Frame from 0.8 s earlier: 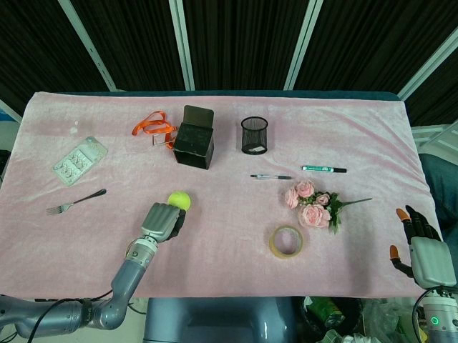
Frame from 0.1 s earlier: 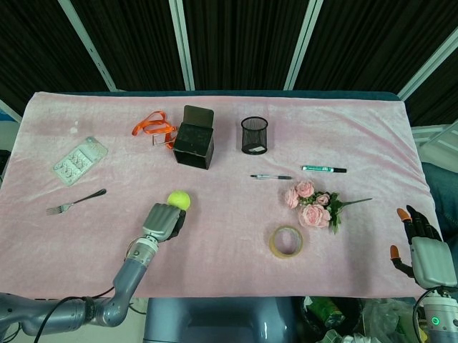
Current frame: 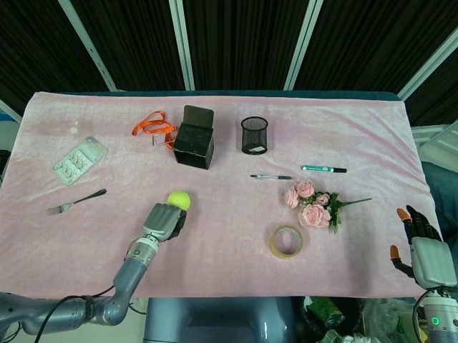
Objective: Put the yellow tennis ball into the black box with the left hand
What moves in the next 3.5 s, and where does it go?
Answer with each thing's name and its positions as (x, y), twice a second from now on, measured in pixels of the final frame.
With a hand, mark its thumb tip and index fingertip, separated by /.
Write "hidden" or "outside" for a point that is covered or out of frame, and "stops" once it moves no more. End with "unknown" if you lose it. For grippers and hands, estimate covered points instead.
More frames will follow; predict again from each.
yellow tennis ball: (179, 201) (181, 192) (185, 179) hidden hidden hidden (197, 151) (197, 151)
left robot hand: (184, 212)/(177, 217) (191, 204)/(184, 207) (197, 192)/(190, 194) (201, 169)/(195, 171) (204, 160)/(199, 163) (205, 161)/(200, 164) (206, 170)/(201, 174) (213, 194)/(205, 199)

